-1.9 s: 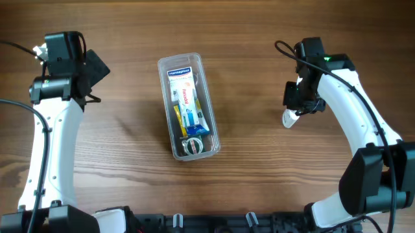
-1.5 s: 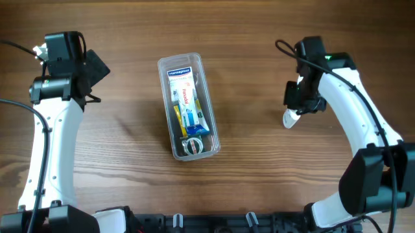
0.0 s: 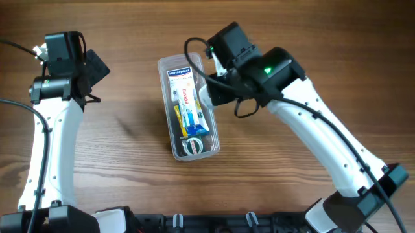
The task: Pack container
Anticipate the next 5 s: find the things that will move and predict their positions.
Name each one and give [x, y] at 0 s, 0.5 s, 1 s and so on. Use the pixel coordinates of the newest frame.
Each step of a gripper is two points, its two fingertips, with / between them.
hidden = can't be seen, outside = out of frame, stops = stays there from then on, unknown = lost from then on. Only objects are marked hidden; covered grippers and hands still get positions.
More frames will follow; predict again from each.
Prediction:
clear plastic container with medical supplies: [189, 106] [189, 106] [190, 106] [191, 106] [191, 106] [191, 106] [190, 105] [191, 102] [192, 99] [191, 96] [190, 95]
right gripper: [212, 102]/[211, 88] [204, 100]/[210, 94] [200, 99]/[209, 96] [199, 98]/[209, 95] [197, 97]/[207, 94] [195, 97]/[205, 94] [193, 98]/[203, 95] [193, 101]/[203, 97] [193, 101]/[203, 98] [192, 99]/[202, 96] [191, 95]/[201, 92]

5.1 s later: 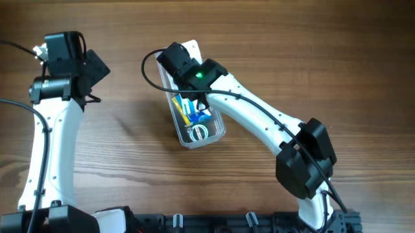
clear plastic container with medical supplies: [190, 95] [197, 93] stops
right gripper: [191, 95]/[200, 91] [198, 97]/[207, 94] [200, 97]/[210, 94] [199, 99]/[208, 96] [201, 99]/[211, 96] [202, 97]/[214, 94] [203, 94]/[216, 91] [203, 91]/[218, 87] [225, 94]/[238, 91] [246, 97]/[257, 94] [247, 110]/[255, 108]

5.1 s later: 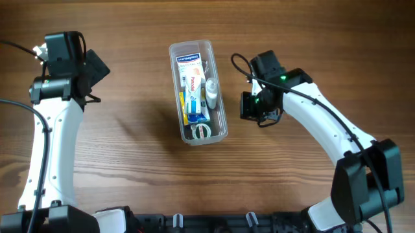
right gripper: [244, 113]/[252, 112] [224, 123]/[232, 122] [219, 121]/[227, 120] [219, 120]/[227, 119] [251, 108]/[257, 105] [257, 136]/[291, 126] [267, 147]/[300, 137] [279, 141]/[311, 127] [283, 136]/[322, 111] [281, 131]/[324, 109] [273, 127]/[313, 110]

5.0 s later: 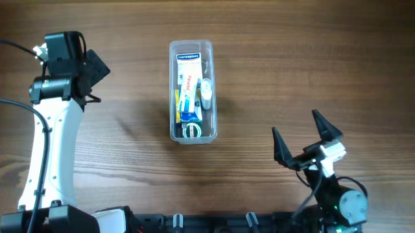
left gripper: [71, 85]/[102, 72] [71, 85]/[102, 72] [71, 85]/[102, 72] [71, 85]/[102, 72] [71, 85]/[102, 72] [57, 86]/[88, 69] [52, 104]/[84, 85] [60, 134]/[91, 116] [69, 153]/[100, 136] [82, 132]/[111, 117] [91, 131]/[121, 118]
right gripper: [273, 127]/[313, 110] [266, 131]/[303, 114] stops

